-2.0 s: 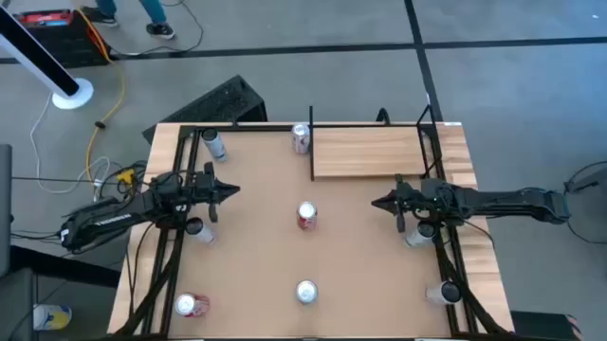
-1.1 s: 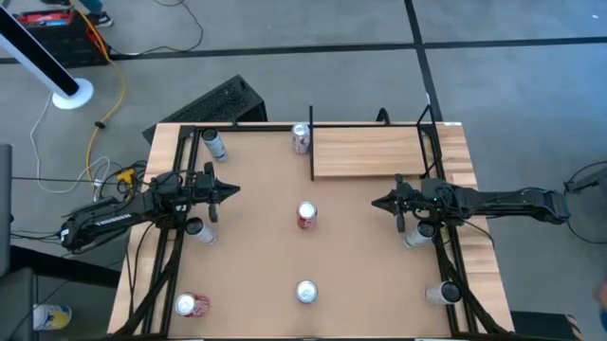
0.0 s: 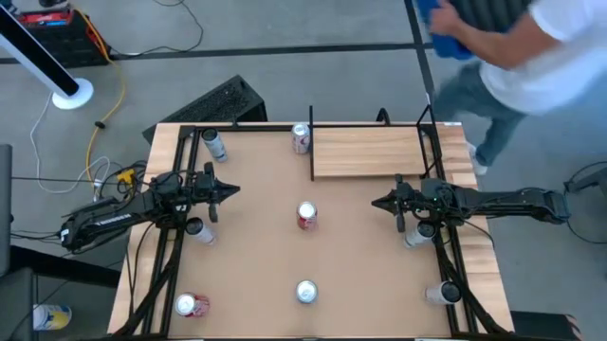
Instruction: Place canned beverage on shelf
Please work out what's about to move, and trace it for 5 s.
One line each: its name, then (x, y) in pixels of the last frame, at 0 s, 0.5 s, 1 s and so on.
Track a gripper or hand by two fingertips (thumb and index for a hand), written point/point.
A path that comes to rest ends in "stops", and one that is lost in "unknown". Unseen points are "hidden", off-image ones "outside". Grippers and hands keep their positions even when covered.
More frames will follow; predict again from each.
robot's left gripper: (240, 189)/(240, 189) (240, 190)/(240, 190) (240, 187)/(240, 187) (237, 177)/(237, 177) (235, 170)/(235, 170) (235, 169)/(235, 169) (229, 163)/(229, 163) stops
robot's right gripper: (372, 204)/(372, 203) (372, 204)/(372, 203) (372, 204)/(372, 203) (374, 182)/(374, 181) (369, 169)/(370, 166) (387, 187)/(389, 183) (416, 215)/(424, 211) (411, 225)/(421, 216) (407, 234)/(414, 214) (413, 237)/(414, 217) (426, 234)/(427, 216)

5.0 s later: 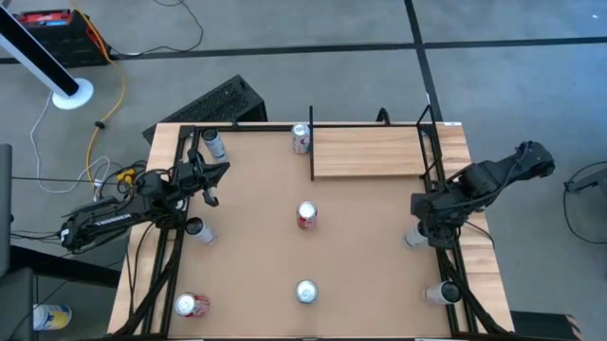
slim silver can with black lid: (419, 235) (419, 235) (419, 235) (419, 235) (419, 235) (418, 235) (414, 230) (398, 207) (383, 184) (366, 159) (349, 131)
robot's right gripper: (426, 234)/(427, 216) (425, 238)/(425, 220) (428, 238)/(429, 220) (427, 236)/(428, 218) (426, 239)/(429, 217) (429, 239)/(431, 218) (426, 240)/(429, 220) (421, 237)/(427, 221) (403, 208)/(410, 192) (375, 156)/(379, 140) (353, 132)/(354, 117)

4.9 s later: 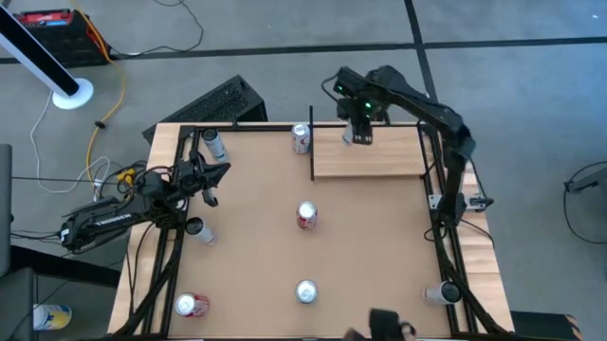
slim silver can with black lid: (352, 132) (340, 129) (339, 135) (340, 135) (341, 134) (341, 133) (341, 133) (341, 133) (340, 132) stops
operator's hand: (352, 332)/(406, 328) (365, 327)/(387, 307) (365, 333)/(385, 314) (365, 333)/(385, 312) (368, 334)/(388, 311) (373, 334)/(392, 312) outside outside outside outside outside
robot's right gripper: (359, 134)/(360, 118) (348, 129)/(349, 114) (348, 135)/(348, 120) (348, 135)/(348, 120) (346, 136)/(348, 118) (355, 131)/(357, 112) (369, 141)/(371, 130) (358, 142)/(358, 141) (354, 139)/(354, 139) (349, 139)/(349, 139) (344, 136)/(344, 136)

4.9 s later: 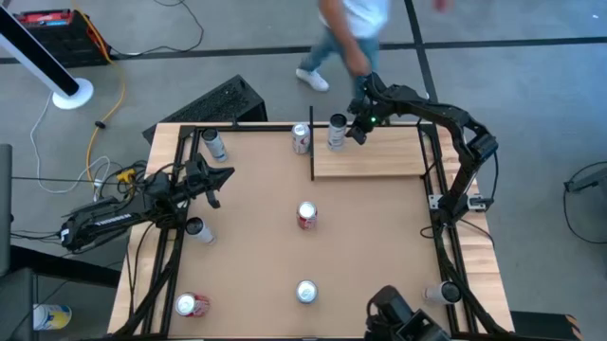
robot's left gripper: (235, 170)/(235, 170) (235, 170)/(235, 170) (235, 170)/(235, 170) (235, 170)/(235, 170) (235, 170)/(235, 170) (236, 178)/(236, 178) (227, 190)/(227, 190) (216, 205)/(216, 205) (199, 215)/(200, 216) (194, 212)/(204, 220) (181, 215)/(201, 217)
robot's right gripper: (345, 136)/(345, 136) (340, 136)/(340, 135) (339, 150)/(339, 150) (331, 144)/(331, 144) (331, 140)/(331, 140) (353, 155)/(353, 154) (350, 184)/(350, 183) (331, 219)/(331, 219) (331, 239)/(331, 238) (337, 244)/(337, 243) (342, 225)/(342, 225)

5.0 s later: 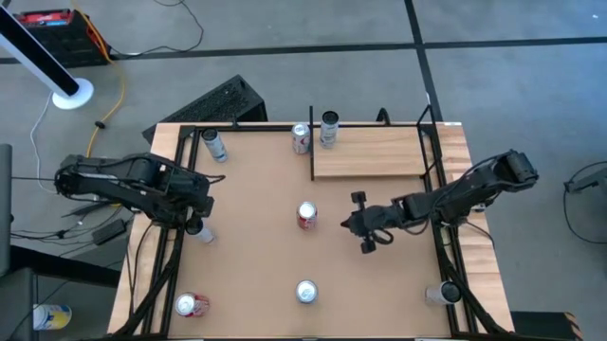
slim silver can with black lid: (200, 231) (200, 231) (200, 231) (200, 231) (205, 234) (212, 239) (226, 242) (271, 245) (278, 247) stops
robot's left gripper: (181, 215)/(201, 217) (185, 222)/(204, 224) (194, 227)/(213, 228) (191, 226)/(211, 230) (190, 227)/(206, 232) (194, 228)/(207, 235) (217, 228)/(223, 241) (264, 227)/(263, 243) (281, 235)/(278, 251) (281, 233)/(279, 256) (285, 230)/(283, 254)

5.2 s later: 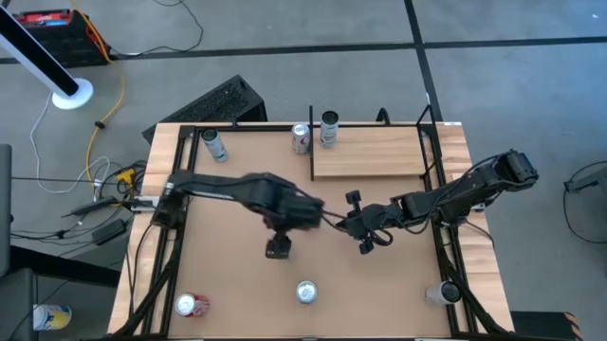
slim silver can with black lid: (283, 248) (283, 248) (283, 248) (283, 248) (283, 248) (283, 248) (284, 249) (288, 255) (320, 205) (375, 154) (358, 137)
robot's left gripper: (286, 216)/(284, 241) (245, 169)/(251, 197) (252, 191)/(258, 215) (248, 192)/(254, 214) stops
robot's right gripper: (336, 225)/(336, 225) (325, 228)/(325, 227) (323, 243)/(321, 233) (297, 273)/(288, 247) (283, 264)/(272, 239) (282, 257)/(273, 232) (282, 257)/(273, 233) (287, 260)/(278, 243) (329, 208)/(323, 184) (375, 158)/(376, 136) (356, 134)/(358, 118)

